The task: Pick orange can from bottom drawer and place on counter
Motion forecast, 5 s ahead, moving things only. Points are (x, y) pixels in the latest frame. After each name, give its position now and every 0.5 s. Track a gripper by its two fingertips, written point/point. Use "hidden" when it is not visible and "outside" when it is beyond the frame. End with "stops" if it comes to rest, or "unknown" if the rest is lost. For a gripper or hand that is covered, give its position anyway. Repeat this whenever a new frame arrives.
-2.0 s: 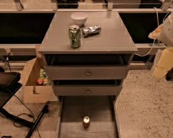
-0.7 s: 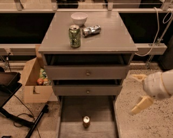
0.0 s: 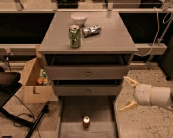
robot gripper: (124, 77)/(119, 111) (122, 73)/(114, 104) (119, 77)/(111, 105) (115, 85)/(108, 111) (112, 93)/(106, 117) (105, 98)/(100, 120) (98, 103)/(95, 124) (93, 108)/(91, 128) (89, 110)/(87, 128) (85, 113)/(84, 127) (82, 114)/(81, 123)

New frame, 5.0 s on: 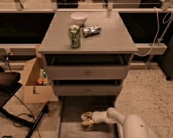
orange can: (85, 120) (92, 110) (107, 104) (124, 96) (138, 79) (138, 60) (134, 39) (122, 31) (113, 32) (108, 33) (108, 33)
robot gripper: (82, 114)/(81, 123) (90, 104)/(88, 112) (105, 97)/(102, 105) (122, 88)/(118, 96) (137, 71)/(132, 78) (137, 52)/(129, 58) (132, 30)/(125, 35) (121, 23)/(114, 27) (114, 25)/(105, 29) (109, 26)/(100, 30) (109, 26)/(101, 31)

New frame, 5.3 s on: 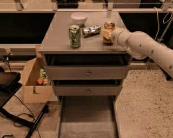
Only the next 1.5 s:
robot gripper: (110, 27)/(101, 31) (117, 25)/(96, 33) (120, 23)/(94, 33) (146, 7)/(117, 19)

